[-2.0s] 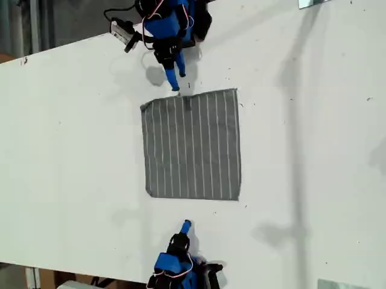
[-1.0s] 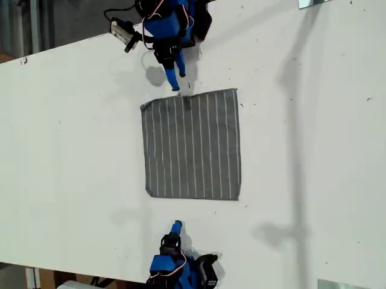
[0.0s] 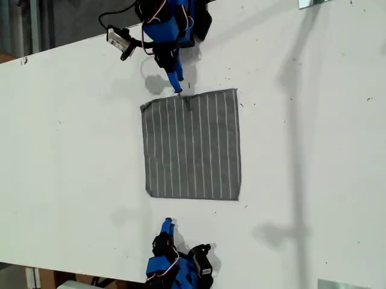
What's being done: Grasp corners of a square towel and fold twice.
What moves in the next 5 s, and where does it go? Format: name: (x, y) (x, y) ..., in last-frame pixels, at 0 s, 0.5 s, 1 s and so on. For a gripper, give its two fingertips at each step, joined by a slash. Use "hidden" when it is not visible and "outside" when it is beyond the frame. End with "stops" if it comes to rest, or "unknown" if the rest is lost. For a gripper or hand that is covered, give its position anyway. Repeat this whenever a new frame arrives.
grey striped towel: (192, 146) (192, 146) (192, 146) (193, 147) (193, 147) (193, 147) (193, 147) (195, 147) (195, 149) (180, 152) (166, 155)
robot's left gripper: (171, 222)/(170, 219) (172, 221)/(171, 218) (173, 221)/(172, 218) (175, 220)/(175, 217) (191, 221)/(190, 219) (219, 208)/(221, 203) (232, 195)/(236, 188) (243, 195)/(244, 193) (244, 196)/(244, 196) (207, 185)/(207, 185) (152, 196)/(152, 196)
robot's right gripper: (180, 80)/(177, 89) (224, 86)/(235, 104) (232, 91)/(238, 101) (235, 97)/(235, 97) (232, 97)/(232, 97) (232, 97)/(233, 98) (233, 98)/(234, 98) (234, 98)/(234, 98) (235, 96)/(235, 96) (202, 109)/(202, 109) (146, 113)/(146, 114)

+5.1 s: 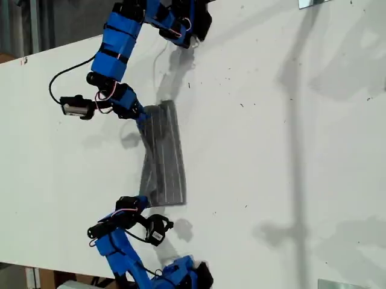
grey striped towel: (162, 156) (162, 154) (163, 153) (164, 153) (165, 154) (165, 152) (164, 147) (161, 139) (158, 141) (159, 159) (164, 160)
robot's left gripper: (144, 198)/(144, 198) (140, 196)/(140, 196) (161, 194)/(161, 193) (170, 198)/(170, 198) (152, 205)/(153, 198) (151, 218)/(150, 212) (161, 230)/(159, 225) stops
robot's right gripper: (139, 113)/(139, 113) (140, 110)/(140, 110) (156, 105)/(156, 105) (163, 102)/(163, 102) (161, 100)/(165, 117) (157, 96)/(161, 113) (161, 93)/(161, 94) (157, 79)/(157, 80) (144, 138)/(144, 139) (141, 158)/(148, 170) (138, 115)/(140, 126)

